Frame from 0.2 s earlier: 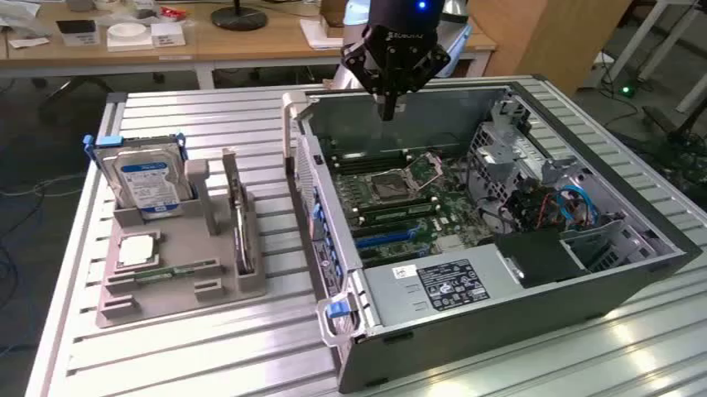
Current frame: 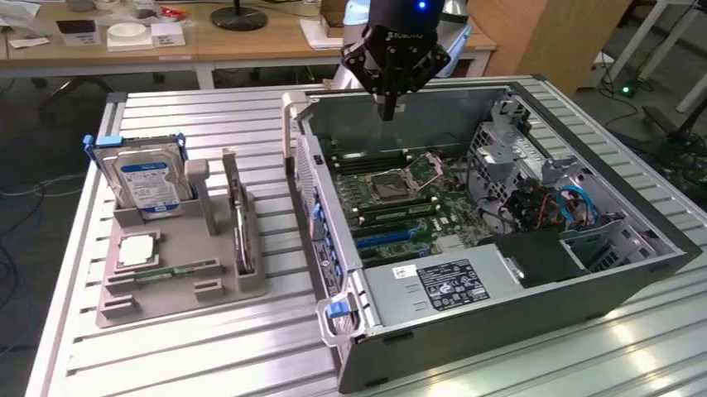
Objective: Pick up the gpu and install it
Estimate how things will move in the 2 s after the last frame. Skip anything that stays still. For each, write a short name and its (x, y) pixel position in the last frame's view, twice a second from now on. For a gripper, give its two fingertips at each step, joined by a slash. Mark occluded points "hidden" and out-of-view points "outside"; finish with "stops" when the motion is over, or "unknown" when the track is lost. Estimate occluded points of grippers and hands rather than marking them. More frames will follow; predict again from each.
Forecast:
gripper: (385, 116)/(384, 116) (384, 116)/(383, 116) (380, 117)/(380, 117) (376, 117)/(375, 117) (371, 117)/(370, 117)

